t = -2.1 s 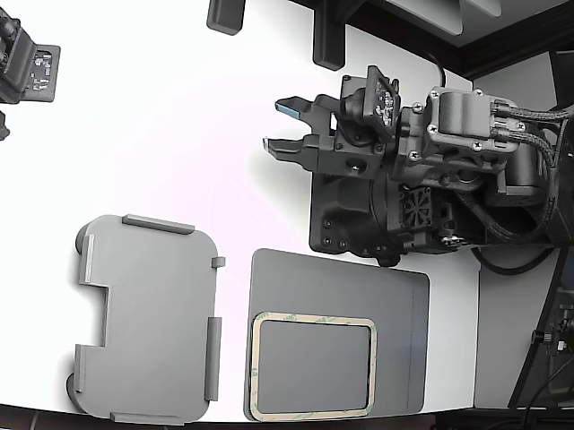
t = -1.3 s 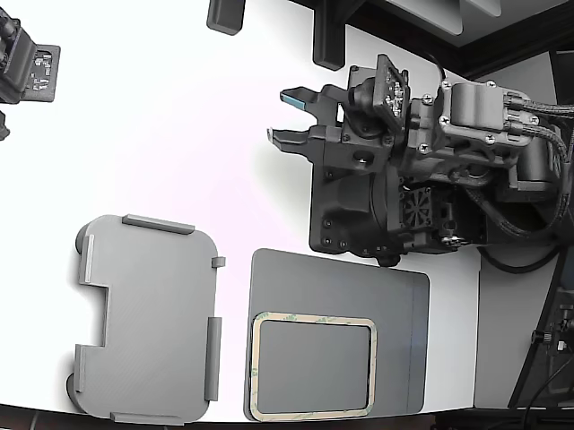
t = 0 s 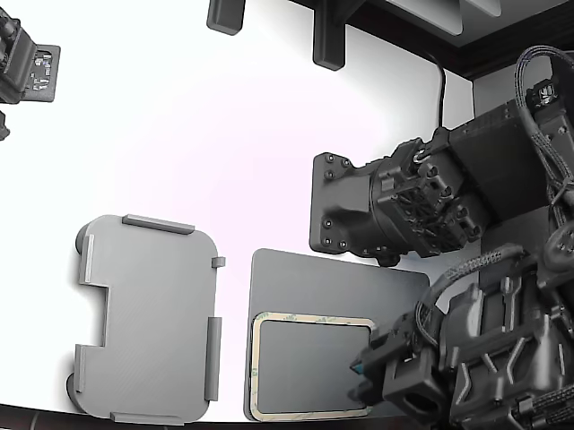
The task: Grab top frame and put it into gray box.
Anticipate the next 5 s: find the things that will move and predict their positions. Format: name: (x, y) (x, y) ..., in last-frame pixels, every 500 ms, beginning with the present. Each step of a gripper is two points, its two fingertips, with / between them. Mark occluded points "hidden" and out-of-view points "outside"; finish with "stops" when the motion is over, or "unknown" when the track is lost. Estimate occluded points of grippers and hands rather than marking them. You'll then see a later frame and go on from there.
rectangular frame with beige tape: (314, 367) (314, 367) (314, 367) (314, 367) (314, 367) (314, 367) (314, 367) (315, 368) (322, 372) (340, 387) (313, 394)
black robot gripper: (351, 366)/(349, 395) (352, 388)/(350, 423) (350, 395)/(348, 425) (349, 401)/(346, 427) (345, 403)/(342, 427) (342, 403)/(340, 427) (338, 403)/(338, 425) (336, 406)/(338, 423) (344, 415)/(345, 423) (359, 425)/(358, 428) (298, 399)/(294, 407)

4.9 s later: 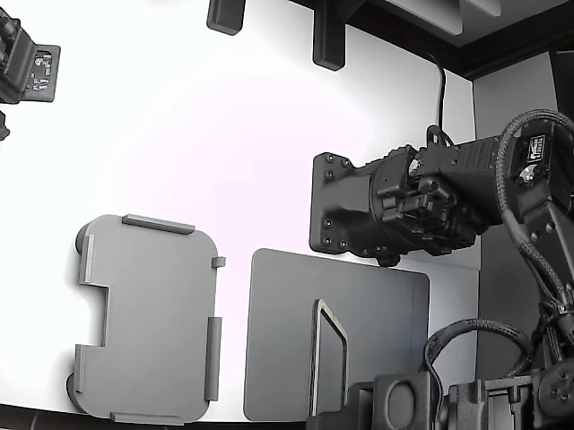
rectangular frame with beige tape: (327, 392) (258, 400) (162, 333) (156, 326) (158, 332) (156, 328) (154, 325) (152, 321) stops
black robot gripper: (310, 418)/(307, 425) (247, 321)/(244, 335) (207, 276)/(204, 283) (211, 292)/(207, 298) (208, 298)/(205, 305) (206, 296)/(203, 302) (204, 293)/(201, 299) (202, 290)/(199, 297) (200, 290)/(197, 297) (198, 290)/(196, 298) (214, 225)/(206, 242)

